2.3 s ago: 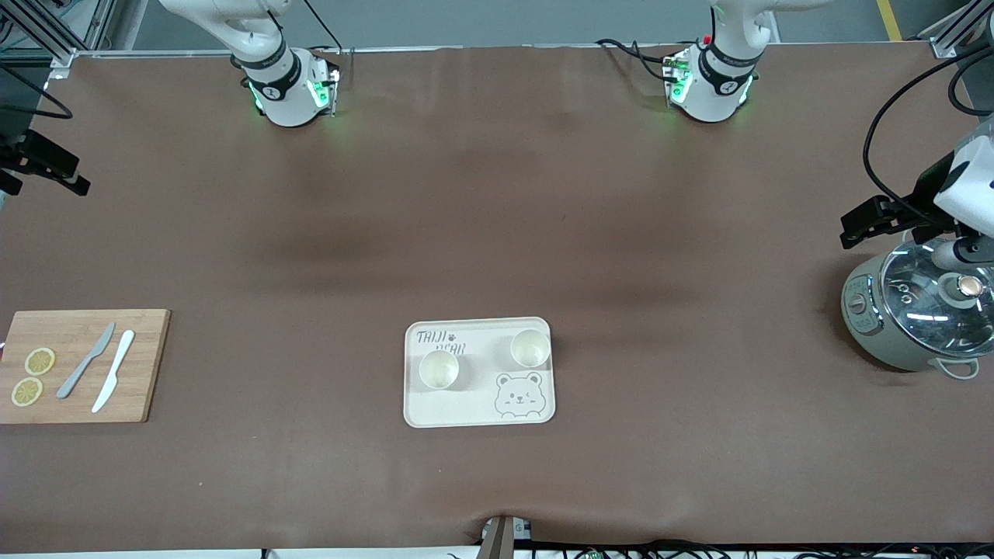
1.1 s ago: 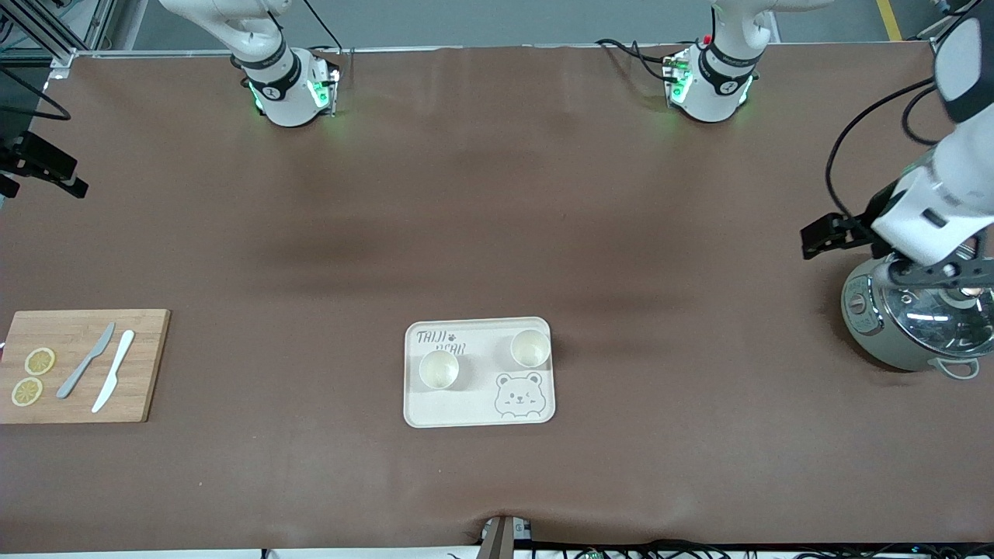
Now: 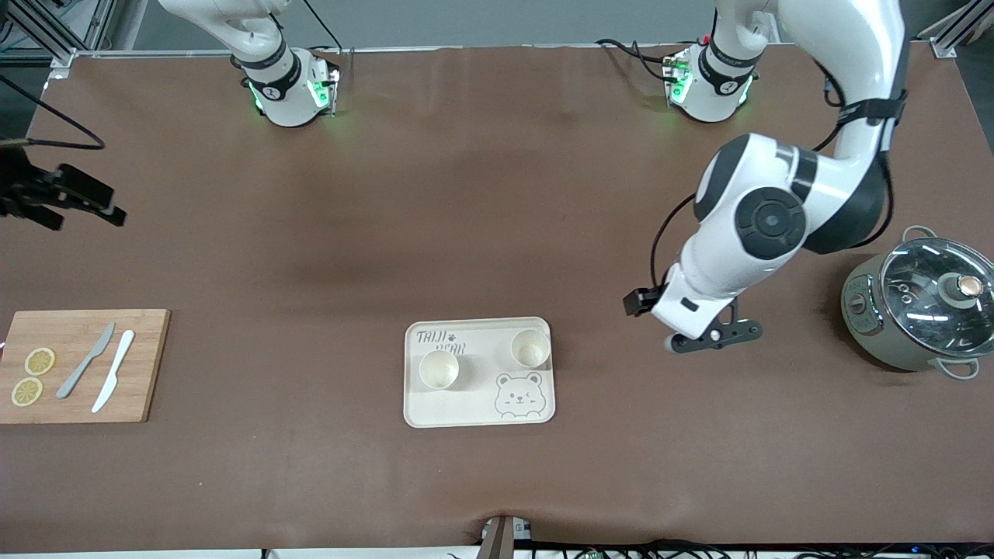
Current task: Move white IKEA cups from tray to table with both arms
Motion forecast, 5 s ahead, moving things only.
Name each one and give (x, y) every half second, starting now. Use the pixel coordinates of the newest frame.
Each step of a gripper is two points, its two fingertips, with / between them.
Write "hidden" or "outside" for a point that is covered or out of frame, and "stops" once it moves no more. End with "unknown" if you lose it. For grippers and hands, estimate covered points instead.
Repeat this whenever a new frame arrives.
white cup: (440, 370) (440, 370) (440, 370) (440, 370) (440, 370) (440, 370) (440, 370) (440, 370) (440, 365) (440, 362) (395, 367)
white cup: (530, 348) (530, 348) (530, 348) (530, 348) (530, 348) (533, 347) (541, 346) (550, 345) (594, 340) (664, 345) (701, 353)
robot's left gripper: (635, 311)/(685, 302) (576, 324)/(623, 317) (550, 338)/(594, 330) (536, 347)/(577, 340) (527, 347)/(567, 340) (536, 345)/(546, 344) (539, 347)/(540, 347) (555, 344)/(556, 344) (605, 341)/(606, 341) (682, 348)/(683, 348) (746, 359)/(748, 359)
robot's right gripper: (65, 228)/(123, 223) (207, 301)/(261, 295) (333, 335)/(383, 333) (378, 357)/(424, 354) (390, 363)/(433, 361) (393, 367)/(436, 365) (405, 365)/(446, 363) (409, 366)/(443, 364) (426, 370)/(430, 370) (428, 370)/(429, 370) (408, 367)/(410, 367)

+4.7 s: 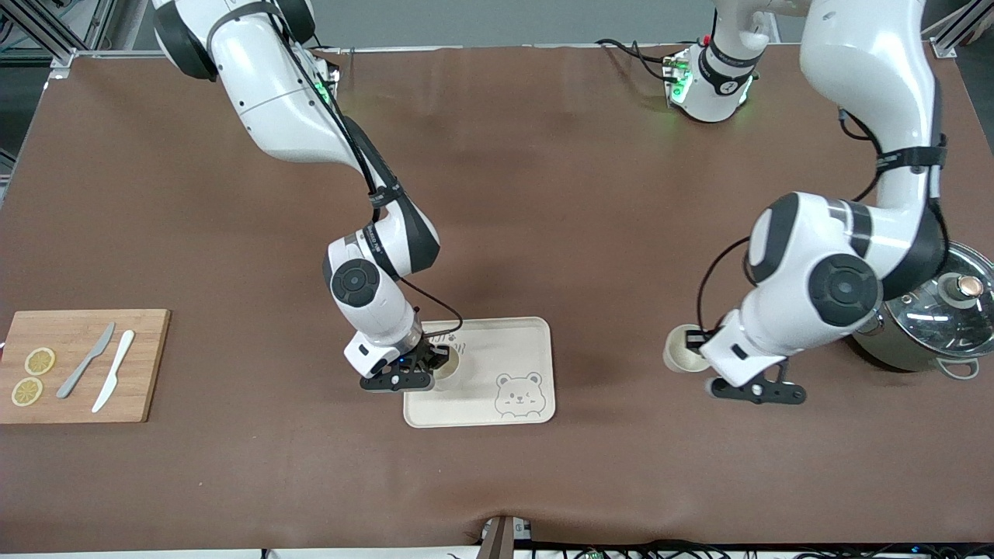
white cup: (440, 362) (372, 370) (305, 379) (245, 386) (228, 388) (227, 387) (239, 384) stops
white cup: (686, 348) (708, 356) (729, 365) stops
robot's left gripper: (703, 353)/(704, 353) (754, 361)/(755, 362) (757, 373)/(758, 373) (751, 374)/(753, 374) (749, 374)/(750, 375) (736, 375)/(765, 379) (751, 382)/(799, 388) (774, 358)/(827, 362) (806, 316)/(865, 318) (832, 275)/(895, 276) (851, 231)/(918, 232)
robot's right gripper: (427, 371)/(429, 371) (380, 372)/(382, 372) (290, 388)/(292, 387) (221, 397)/(223, 396) (212, 401)/(214, 400) (213, 399)/(215, 398) (226, 397)/(228, 396) (227, 397)/(229, 396) (228, 398)/(230, 397) (227, 400)/(236, 395) (207, 411)/(244, 390)

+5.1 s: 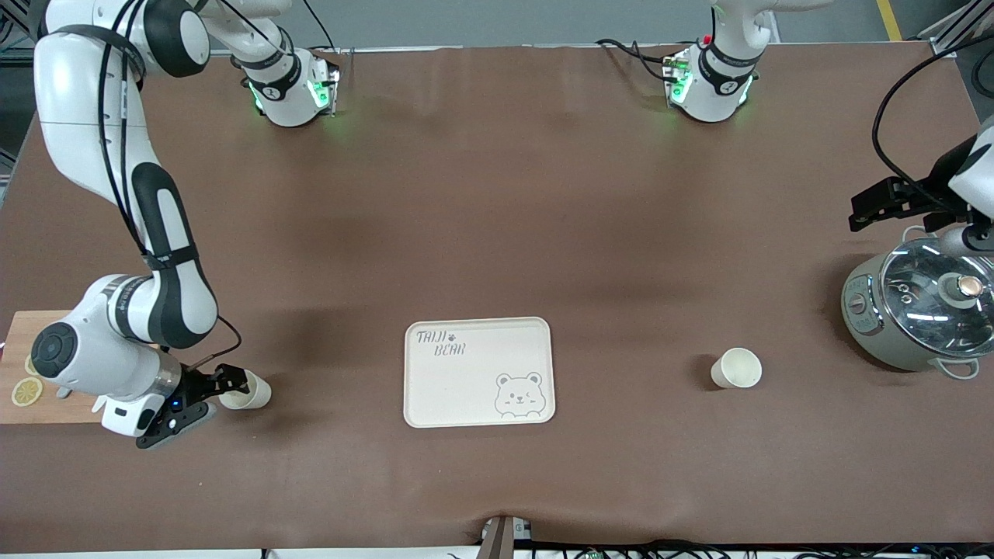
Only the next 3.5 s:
robot's left gripper: (853, 227)/(921, 227) (857, 219)/(926, 219) (864, 209)/(935, 209) stops
robot's right gripper: (203, 413)/(243, 391) (192, 404)/(234, 384) (163, 362)/(209, 345) (76, 265)/(137, 249) (38, 214)/(104, 204) (51, 191)/(114, 188) (47, 198)/(112, 194) outside/(61, 166)

